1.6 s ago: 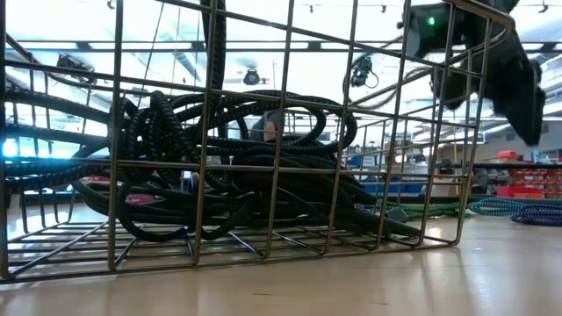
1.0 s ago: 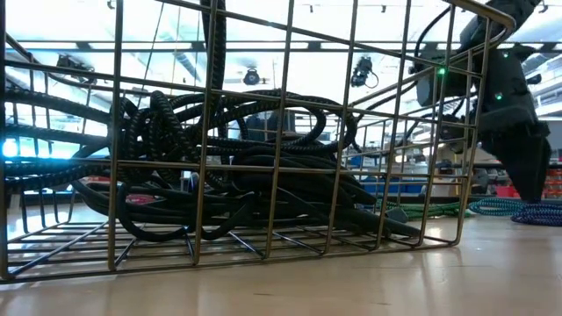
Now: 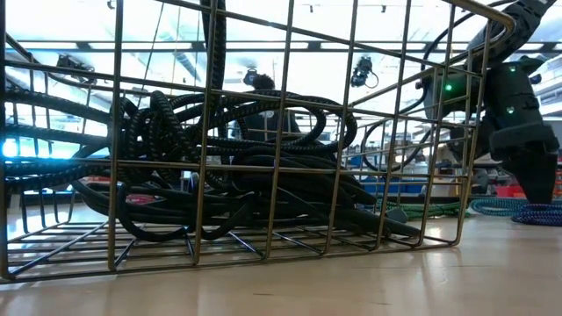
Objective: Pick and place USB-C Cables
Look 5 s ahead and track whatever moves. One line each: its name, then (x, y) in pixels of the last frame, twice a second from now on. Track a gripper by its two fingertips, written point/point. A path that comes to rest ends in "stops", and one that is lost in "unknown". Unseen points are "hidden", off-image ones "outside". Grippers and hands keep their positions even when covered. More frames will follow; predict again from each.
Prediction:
teal braided cable: (507, 207) (455, 104) (404, 2) (351, 5) (304, 67) (303, 133) (290, 162) (272, 151) (331, 196) (342, 205) (342, 205)
thick black braided cable: (171, 127) (171, 127) (171, 127) (171, 127) (171, 127) (167, 127) (154, 128) (127, 123) (135, 123) stops
smooth black cable bundle: (250, 197) (250, 197) (250, 197) (250, 197) (250, 197) (250, 196) (249, 195) (228, 192) stops
robot's right gripper: (545, 218)/(545, 218) (437, 115)/(438, 116) outside outside (300, 75)/(299, 77) (275, 132)/(275, 133) (261, 159)/(260, 160) (269, 147)/(267, 152) (265, 90)/(261, 103) (311, 23)/(311, 29) outside

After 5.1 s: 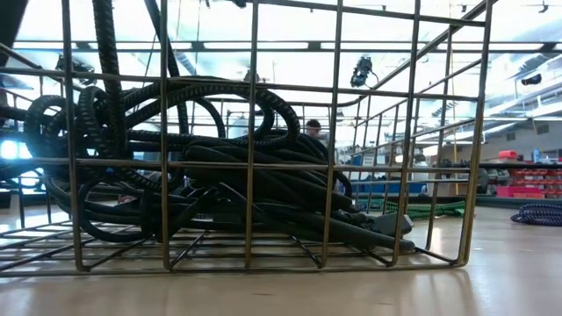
robot's left gripper: (246, 9)/(249, 1) (260, 80)/(265, 72) (259, 84)/(264, 76) (299, 77)/(303, 69) (299, 90)/(303, 81) (319, 132)/(324, 126) (322, 172)/(329, 169) (322, 188)/(327, 188) (316, 203)/(319, 204) (317, 202)/(321, 203) (316, 213)/(320, 214)

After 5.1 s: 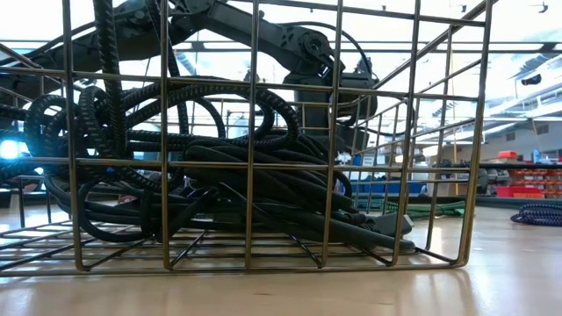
purple braided cable: hidden hidden hidden (230, 16) hidden (203, 32) (239, 106) (251, 129) (258, 138) hidden hidden
robot's left gripper: (316, 214)/(320, 215) (308, 204)/(309, 204) (297, 81)/(298, 79) outside outside (270, 30)/(271, 27) (290, 118)/(291, 116) (284, 152)/(286, 150) (293, 130)/(306, 111) (265, 42)/(283, 11) outside
robot's right gripper: outside outside outside outside outside outside outside outside outside outside (389, 49)/(388, 55)

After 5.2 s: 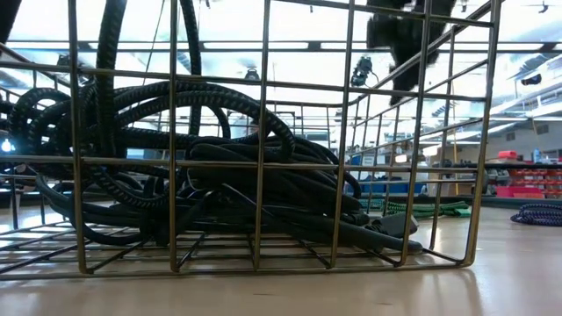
green braided cable: (420, 209) (425, 209) (430, 209) (433, 209) (427, 191) (411, 84) hidden (268, 48) (266, 110) (267, 150) (268, 149)
robot's right gripper: (392, 101)/(391, 106) (425, 151)/(417, 157) (436, 200)/(422, 203) (446, 220)/(428, 221) (437, 221)/(435, 221) (411, 91)/(409, 92) outside outside (262, 152)/(261, 154) (269, 88)/(257, 108) (283, 52)/(279, 63)

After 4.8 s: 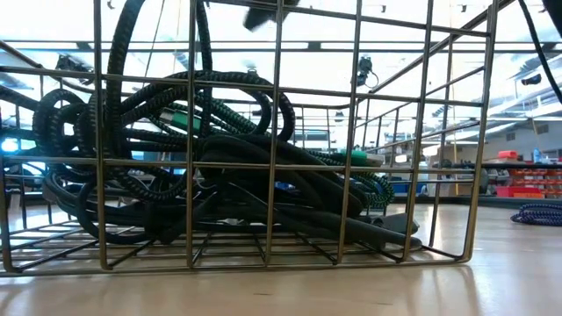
teal braided cable: (342, 205) (342, 205) (342, 205) (342, 205) (339, 132) (335, 59) hidden (304, 1) (245, 61) (206, 101) (205, 99)
robot's right gripper: (258, 11)/(249, 32) (295, 92)/(295, 98) (360, 179)/(358, 180) (358, 208)/(357, 208) (358, 211)/(358, 211) (353, 120)/(352, 121) outside outside (290, 105)/(287, 108) (293, 114)/(286, 123) (288, 18)/(271, 47)

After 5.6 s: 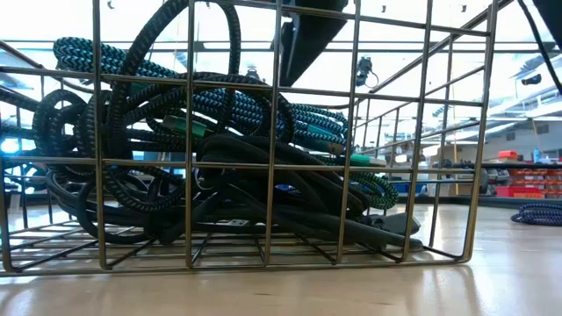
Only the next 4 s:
teal braided cable: (204, 97) (204, 97) (213, 100) (230, 108) (279, 127) (303, 135) stops
green braided cable: (269, 157) (269, 157) (275, 158) (288, 161) (321, 167) (333, 172) (336, 174) stops
metal wire basket: (242, 136) (242, 136) (244, 135) (249, 132) (268, 129) (299, 138) (307, 141) (305, 139) (302, 136)
thick black braided cable: (140, 129) (140, 129) (146, 130) (157, 133) (206, 147) (238, 155) (250, 156) (245, 155) (237, 153)
smooth black cable bundle: (235, 194) (235, 194) (240, 194) (251, 194) (294, 195) (314, 195) stops
robot's right gripper: (292, 76)/(284, 87) (287, 106)/(278, 115) (289, 152)/(284, 155) (295, 151)/(295, 151) (327, 158)/(327, 158) (337, 153)/(337, 153) (353, 165)/(353, 166) (342, 148)/(339, 151) (314, 106)/(311, 111)

